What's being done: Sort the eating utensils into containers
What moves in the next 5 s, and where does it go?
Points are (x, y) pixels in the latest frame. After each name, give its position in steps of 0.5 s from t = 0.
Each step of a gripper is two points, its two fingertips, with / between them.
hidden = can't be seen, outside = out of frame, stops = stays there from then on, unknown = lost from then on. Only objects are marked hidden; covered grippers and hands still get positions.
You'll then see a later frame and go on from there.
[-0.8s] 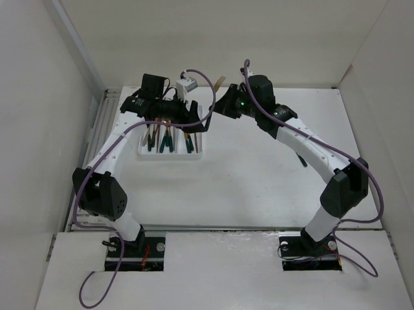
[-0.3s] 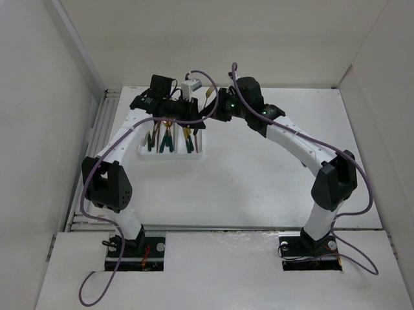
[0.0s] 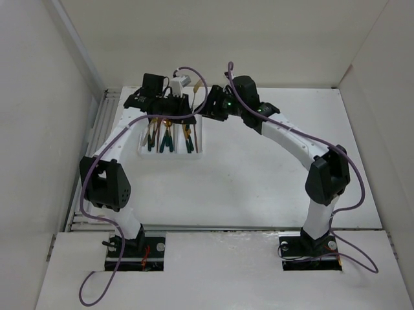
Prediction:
gold fork with dark green handle: (193, 105) (168, 120) (153, 129) stops
gold knife with dark green handle: hidden hidden (295, 149) (295, 149) (295, 149) (295, 149) (297, 151) (284, 139) (210, 94) (195, 116) (194, 128)
robot's left gripper: (193, 121)/(195, 121) (159, 127)/(162, 128) (152, 135)/(155, 136) (150, 134)/(157, 135) (146, 128)/(156, 129) (133, 103)/(147, 103) (132, 105)/(146, 105) (115, 100)/(132, 99) (105, 104)/(123, 103) stops
robot's right gripper: (195, 111)/(202, 114) (210, 108)/(218, 112) (215, 112)/(222, 116) (216, 112)/(223, 116) (239, 103)/(253, 111) (282, 146)/(301, 148) (291, 158)/(303, 159) (293, 155)/(293, 155) (201, 99)/(201, 99) (194, 127)/(194, 127) (194, 111)/(203, 115)

